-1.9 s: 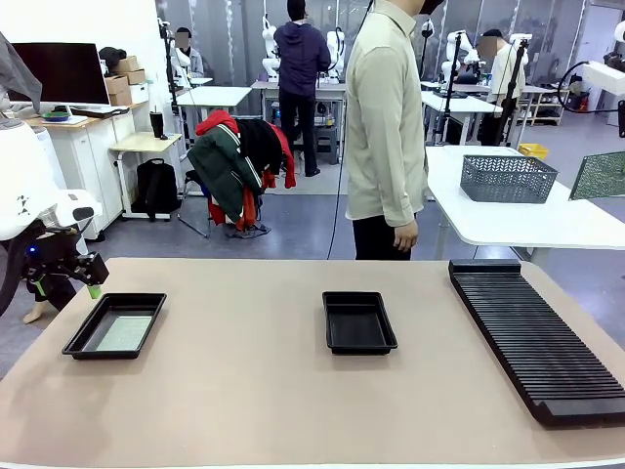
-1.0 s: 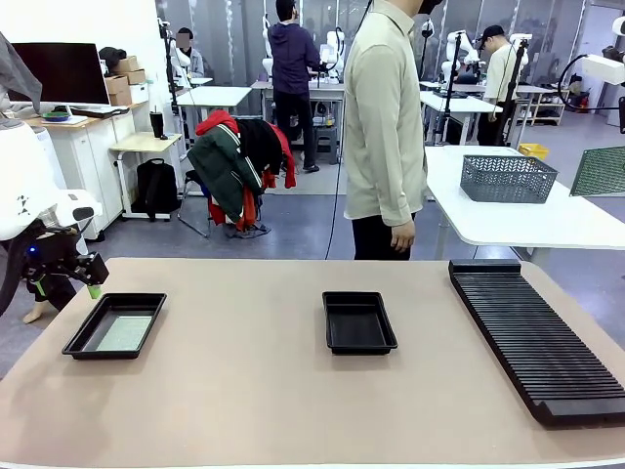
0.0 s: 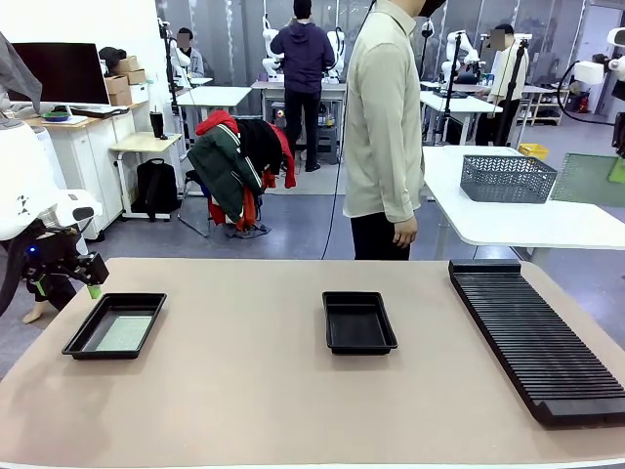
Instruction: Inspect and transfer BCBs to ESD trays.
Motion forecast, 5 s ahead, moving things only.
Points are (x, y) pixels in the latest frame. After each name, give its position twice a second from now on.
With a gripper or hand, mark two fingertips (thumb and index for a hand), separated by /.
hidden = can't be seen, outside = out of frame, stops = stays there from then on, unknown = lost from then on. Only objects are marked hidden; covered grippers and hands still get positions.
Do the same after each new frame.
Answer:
green circuit board: (598, 181) (562, 185) (504, 210) (452, 236) (409, 264) (381, 286) (367, 300) (357, 309) (349, 315) stops
human hand: (414, 239)/(404, 247) (417, 233)/(408, 239) (417, 227)/(407, 234) (414, 226)/(404, 233) stops
robot's right gripper: (615, 180)/(616, 180) (572, 191)/(572, 191) (513, 215)/(512, 215) (454, 244)/(454, 244) (409, 270)/(408, 269) (381, 296)/(381, 295) (368, 308)/(368, 307) (357, 316)/(357, 316) (349, 322)/(348, 322) stops

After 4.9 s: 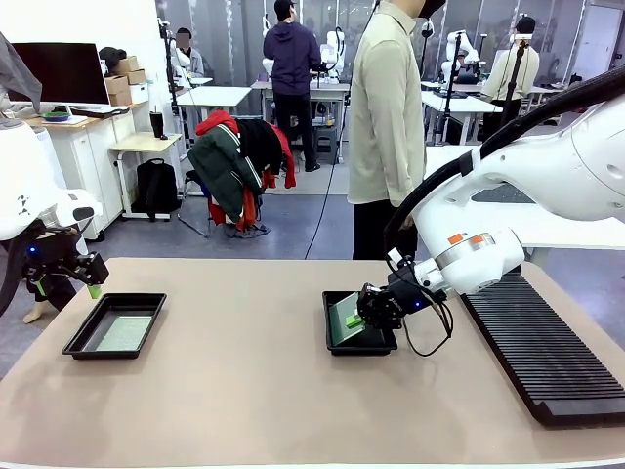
robot's left gripper: (95, 296)/(51, 291) (95, 296)/(51, 291) (95, 296)/(51, 291) (95, 296)/(51, 291) (95, 296)/(51, 291) (95, 296)/(51, 291) (95, 296)/(51, 291) (95, 296)/(51, 291) (95, 296)/(51, 291) (95, 296)/(51, 291) (118, 290)/(75, 284)
robot's right gripper: (349, 325)/(348, 325) (351, 327)/(348, 324) (357, 329)/(348, 322) (374, 326)/(348, 315) (413, 307)/(373, 301) (424, 293)/(381, 289) (425, 293)/(383, 288) (425, 293)/(382, 288) (425, 293)/(382, 288) (425, 293)/(382, 288) (428, 290)/(386, 282)

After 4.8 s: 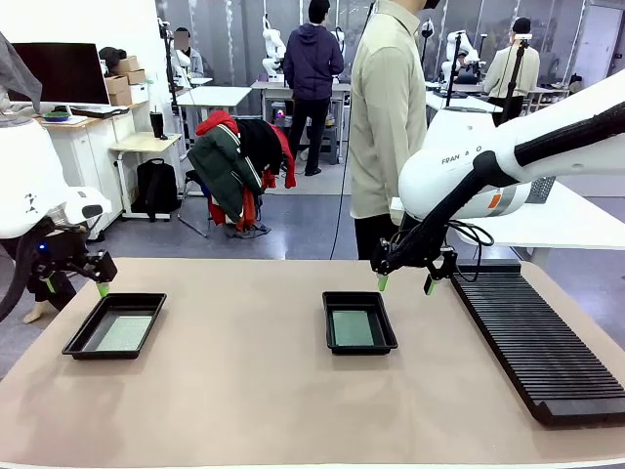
human hand: outside outside outside (422, 227)/(412, 234) (419, 225)/(409, 231) (416, 223)/(406, 229) (413, 221)/(402, 227) stops
robot's left gripper: (104, 293)/(61, 287) (147, 291)/(103, 285) (208, 293)/(161, 289) (268, 300)/(220, 300) (318, 309)/(271, 312) (346, 317)/(301, 317) (357, 317)/(315, 316) (352, 315)/(312, 315) (348, 318)/(310, 318) stops
robot's right gripper: (425, 292)/(383, 288) (441, 286)/(401, 272) (470, 290)/(435, 271) (497, 295)/(466, 273) stops

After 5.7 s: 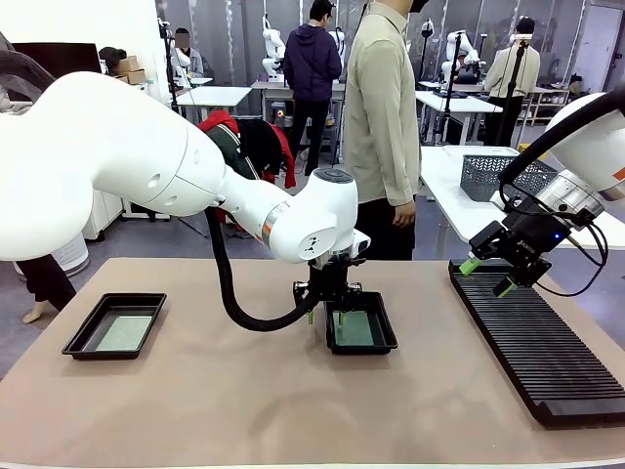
green circuit board: (353, 328) (353, 328) (353, 328) (352, 329) (352, 329) (352, 328) (351, 325) (342, 323) (324, 316) (301, 311) (259, 310)
black plastic tray: (358, 322) (358, 322) (358, 322) (356, 324) (357, 324) (357, 324) (355, 321) (345, 318) (324, 311) (299, 306) (256, 306)
human hand: (413, 220)/(403, 226) (420, 213)/(412, 229) (425, 207)/(413, 233) (418, 216)/(408, 231) (415, 221)/(405, 232) (415, 223)/(406, 232) (418, 226)/(408, 234) (421, 229)/(412, 238) (415, 235)/(405, 244) (411, 240)/(401, 248) (413, 240)/(403, 247)
robot's left gripper: (339, 321)/(314, 320) (334, 322)/(319, 321) (329, 322)/(325, 322) (328, 322)/(327, 322) (329, 322)/(327, 322) (329, 323)/(328, 322) (327, 315)/(325, 315) (320, 315)/(319, 315) (306, 312)/(305, 312) (275, 303)/(274, 303) (231, 302)/(230, 302)

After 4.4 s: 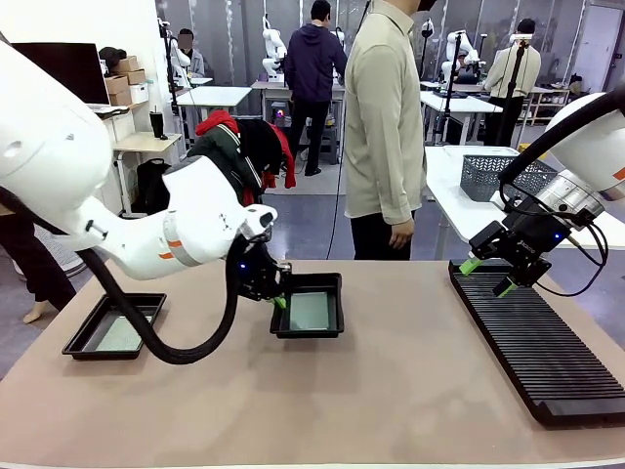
green circuit board: (310, 311) (267, 310) (234, 314) (216, 323) (203, 329) stops
black plastic tray: (308, 306) (264, 306) (230, 309) (212, 318) (199, 324) stops
robot's left gripper: (282, 305)/(281, 305) (240, 301)/(238, 302) (206, 307)/(205, 307) (188, 317)/(186, 317) (173, 322)/(172, 322) (172, 324)/(171, 324) (173, 324)/(171, 324) (179, 323)/(166, 325) (190, 314)/(160, 320) (186, 293)/(145, 296) (174, 286)/(128, 285)

